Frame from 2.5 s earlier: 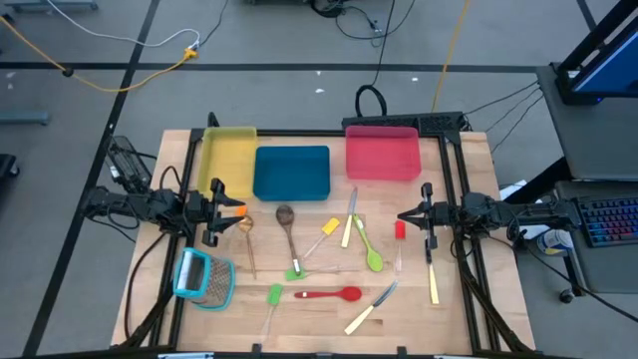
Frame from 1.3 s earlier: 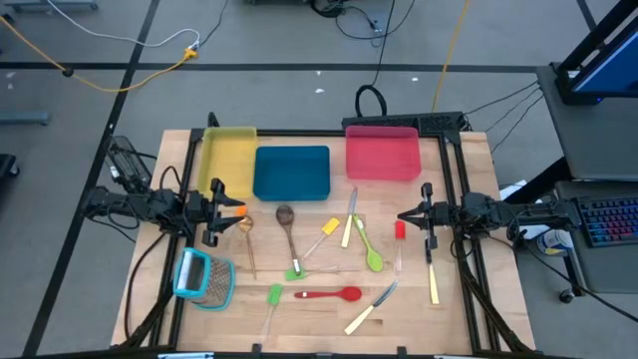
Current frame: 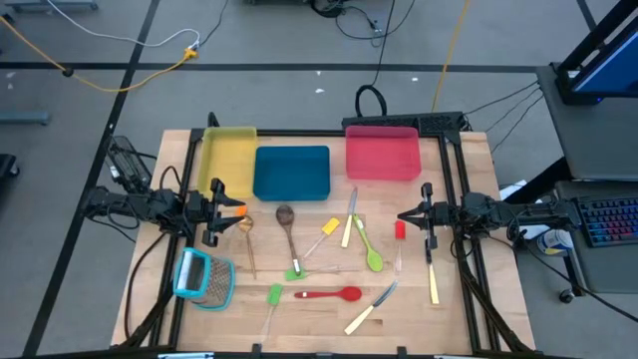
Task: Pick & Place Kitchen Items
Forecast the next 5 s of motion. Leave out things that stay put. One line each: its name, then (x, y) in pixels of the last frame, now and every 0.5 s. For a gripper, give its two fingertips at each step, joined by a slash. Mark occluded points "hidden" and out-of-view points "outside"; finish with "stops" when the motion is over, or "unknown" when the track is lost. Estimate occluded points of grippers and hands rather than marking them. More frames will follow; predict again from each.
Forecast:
robot's left gripper: (246, 205)/(244, 218) (245, 204)/(244, 218) (244, 203)/(244, 217) (244, 204)/(243, 218) (245, 204)/(243, 218) (244, 195)/(244, 208) (243, 190)/(244, 202) stops
robot's right gripper: (399, 217)/(399, 217) (399, 217)/(399, 217) (399, 217)/(399, 217) (399, 217)/(399, 216) (406, 206)/(406, 206) (410, 199)/(410, 197) (387, 206)/(387, 197) (368, 217)/(370, 210) (364, 238)/(365, 231) stops

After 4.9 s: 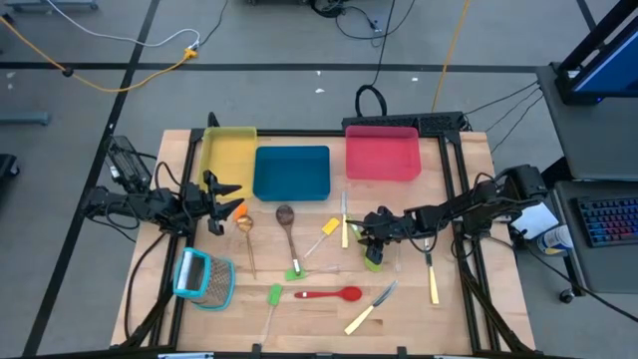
green spoon: (366, 246) (366, 243) (370, 240) (375, 230) (381, 219) (382, 183) (384, 148) (386, 159) stops
red silicone brush: (400, 242) (400, 242) (400, 242) (405, 239) (410, 235) stops
robot's right gripper: (360, 239)/(362, 232) (361, 235)/(363, 228) (365, 232)/(368, 226) (373, 224)/(375, 222) (366, 214)/(367, 212) (365, 160)/(366, 158) (376, 143)/(377, 141) (377, 156)/(378, 154) (375, 159)/(377, 153) (372, 152)/(375, 144) (358, 164)/(361, 156)

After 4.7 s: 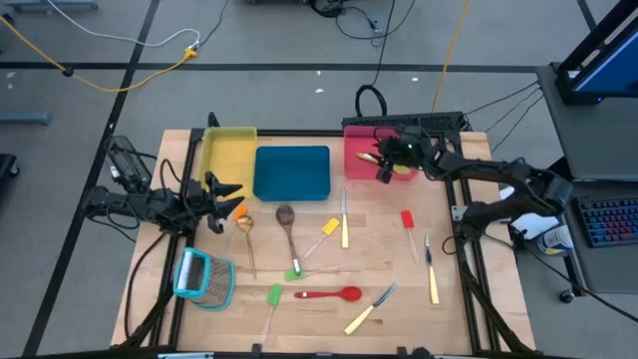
copper spoon: (249, 243) (249, 243) (249, 243) (249, 243) (249, 243) (249, 243) (249, 244) (248, 244) (255, 239) (273, 225) (293, 212)
robot's left gripper: (243, 187)/(244, 198) (243, 181)/(246, 191) (264, 177)/(269, 189) (284, 194)/(292, 203) (258, 217)/(268, 222) (246, 238)/(258, 241) (235, 241)/(247, 244) (241, 240)/(247, 242) (252, 239)/(253, 239) (281, 228)/(281, 228) (295, 210)/(295, 210)
robot's right gripper: (367, 152)/(371, 144) (352, 175)/(354, 166) (348, 196)/(349, 187) (351, 205)/(351, 195) (353, 202)/(353, 192) (353, 202)/(353, 192) (353, 202)/(353, 193) (353, 202)/(353, 193) (353, 202)/(353, 193) (353, 202)/(353, 193) (348, 194)/(349, 185)

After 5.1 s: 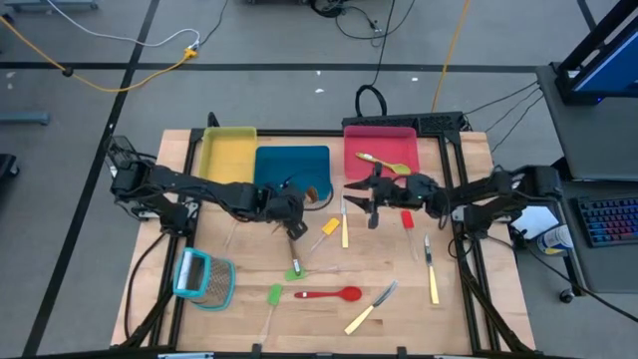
copper spoon: (296, 208) (301, 196) (301, 191) (301, 191) (300, 190) (314, 168) (368, 145) (376, 153) (375, 151) stops
robot's left gripper: (298, 207)/(298, 207) (301, 190)/(301, 190) (301, 186)/(301, 187) (302, 186)/(303, 188) (302, 184)/(304, 186) (302, 179)/(307, 188) (303, 179)/(308, 188) (305, 179)/(311, 187) (306, 179)/(312, 187) (306, 178)/(312, 187) (308, 183)/(313, 192)
robot's right gripper: (343, 194)/(343, 185) (319, 184)/(322, 177) (316, 175)/(319, 169) (318, 171)/(318, 170) (318, 171)/(318, 171) (334, 154)/(334, 153) (391, 138)/(392, 138) (395, 145)/(395, 145) (391, 133)/(392, 133) (391, 135)/(394, 135) (389, 135)/(396, 135)

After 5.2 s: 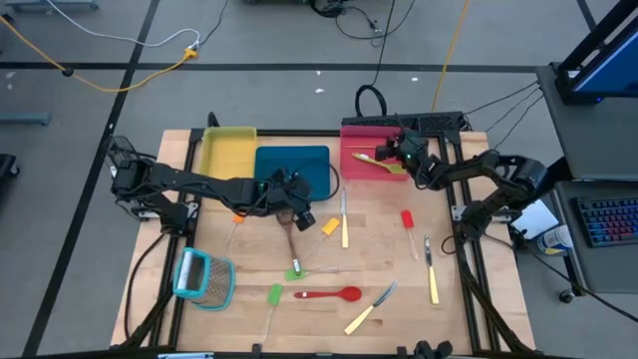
dark wooden spoon: (290, 236) (290, 236) (291, 236) (291, 236) (292, 233) (294, 230) (303, 220) (315, 207) (319, 198) (320, 187) (327, 160)
robot's left gripper: (309, 189)/(313, 198) (293, 212)/(299, 219) (281, 229)/(289, 232) (288, 237)/(296, 239) (287, 234)/(291, 235) (289, 230)/(291, 231) (301, 221)/(302, 223) (312, 205)/(313, 207) (314, 198)/(316, 201) (314, 190)/(317, 195) (313, 187)/(317, 195)
robot's right gripper: (384, 135)/(391, 133) (359, 142)/(364, 137) (354, 148)/(359, 142) (355, 144)/(360, 138) (354, 147)/(359, 141) (348, 159)/(351, 152) (342, 176)/(343, 169) (338, 189)/(339, 182) (340, 181)/(341, 178) (342, 175)/(343, 174) (363, 141)/(364, 141)

